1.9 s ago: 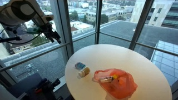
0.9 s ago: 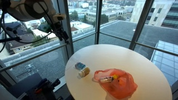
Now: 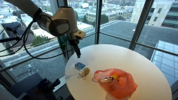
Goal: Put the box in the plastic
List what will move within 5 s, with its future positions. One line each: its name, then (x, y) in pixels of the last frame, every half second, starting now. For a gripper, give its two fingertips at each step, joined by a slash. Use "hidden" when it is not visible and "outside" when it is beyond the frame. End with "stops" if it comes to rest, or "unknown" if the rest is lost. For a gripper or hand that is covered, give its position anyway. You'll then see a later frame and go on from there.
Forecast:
gripper: (79, 58)/(76, 51) (79, 60)/(78, 53) (79, 60)/(77, 53) (78, 63)/(78, 56) (79, 63)/(80, 57) (80, 66)/(81, 59) (80, 66)/(81, 60) (78, 65)/(80, 58) (77, 64)/(78, 58) (77, 65)/(79, 59) (78, 67)/(80, 60)

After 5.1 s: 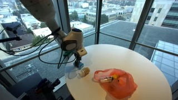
small blue box: (79, 65) (79, 65) (79, 63) (82, 63) (86, 64) (90, 65) (92, 68) (93, 69) (94, 70) (99, 72) (105, 74)
gripper: (78, 67)/(80, 61) (79, 67)/(81, 63) (80, 66)/(81, 61) (82, 63)/(83, 58) (85, 64)/(87, 59) (91, 68)/(92, 62) (92, 72)/(95, 65) (94, 73)/(96, 65) (94, 74)/(96, 66) (99, 76)/(102, 68) (106, 77)/(108, 70)

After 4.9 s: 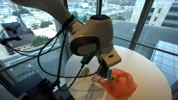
small blue box: (104, 73) (111, 75) (117, 76) (120, 79) (120, 83) (112, 93) stops
gripper: (105, 77)/(107, 69) (111, 79)/(113, 71) (117, 81)/(120, 73) (121, 86)/(124, 77) (121, 90)/(124, 81) (120, 92)/(124, 80) (120, 89)/(124, 77) (115, 89)/(118, 76) (108, 99)/(110, 83) outside/(108, 86) outside/(109, 87)

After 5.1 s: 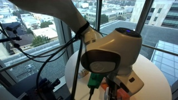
small blue box: (112, 93) (112, 93) (112, 93) (112, 93) (112, 93) (112, 93) (113, 92) (114, 92) (115, 91) stops
gripper: outside/(110, 87) outside/(114, 90) outside/(119, 93) outside/(122, 98) (124, 99)/(124, 99) (123, 93)/(123, 93) (123, 86)/(123, 85) (124, 79)/(124, 79) (125, 75)/(125, 74) (122, 79)/(122, 69) (112, 76)/(112, 63)

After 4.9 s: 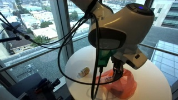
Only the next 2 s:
gripper: (114, 76)/(113, 63) (106, 72)/(105, 61) (102, 67)/(99, 58) (97, 64)/(93, 57) (95, 63)/(90, 57)

